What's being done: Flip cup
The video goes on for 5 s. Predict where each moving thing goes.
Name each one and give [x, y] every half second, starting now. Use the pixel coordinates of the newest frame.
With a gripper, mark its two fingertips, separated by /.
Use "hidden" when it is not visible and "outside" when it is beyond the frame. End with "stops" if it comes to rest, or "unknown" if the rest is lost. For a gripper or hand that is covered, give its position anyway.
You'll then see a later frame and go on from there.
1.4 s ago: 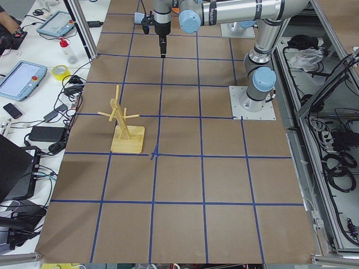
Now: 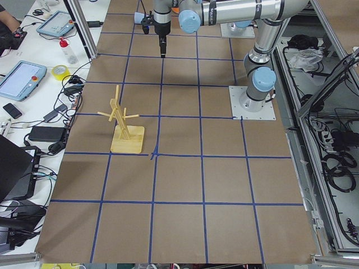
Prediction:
light blue cup: [141, 18] [141, 18] [141, 18] [141, 18] [140, 17] [140, 15] [140, 19] [143, 33] [146, 42] [150, 51] [152, 58]
robot's right gripper: outside [139, 9]/[140, 2] [138, 16]/[140, 10] [138, 20]/[140, 14] [138, 23]/[139, 17] [138, 23]/[139, 18] [135, 22]/[135, 16] [142, 41]/[137, 35] [156, 55]/[146, 51] [158, 60]/[147, 57] [159, 63]/[148, 61]

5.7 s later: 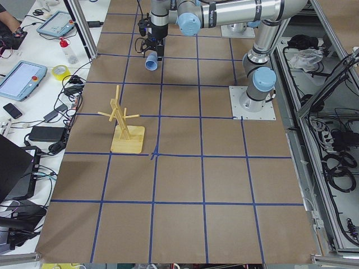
light blue cup: [152, 61] [152, 61] [152, 61] [152, 61] [152, 61] [152, 61] [152, 61] [151, 60] [147, 64] [143, 68] [136, 78]
robot's left gripper: [160, 61]/[159, 50] [160, 61]/[160, 50] [160, 63]/[159, 52] [151, 65]/[149, 51] [151, 62]/[149, 49] [154, 66]/[152, 53] [155, 64]/[154, 55] [151, 59]/[150, 54] [148, 61]/[147, 59] [142, 61]/[141, 61] [133, 68]/[133, 68]
robot's right gripper: [157, 61]/[144, 58] [154, 41]/[141, 36] [151, 12]/[139, 4] outside outside outside outside outside outside outside outside

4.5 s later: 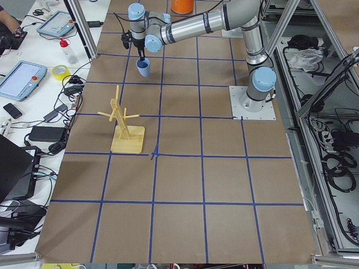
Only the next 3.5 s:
light blue cup: [144, 67] [136, 77] [130, 86] [132, 88] [134, 90] stops
robot's left gripper: [142, 61]/[142, 61] [133, 68]/[133, 68] [130, 79]/[130, 79] [133, 82]/[133, 82] [135, 82]/[134, 77] [143, 69]/[142, 59] [156, 51]/[155, 40] [168, 48]/[167, 37]

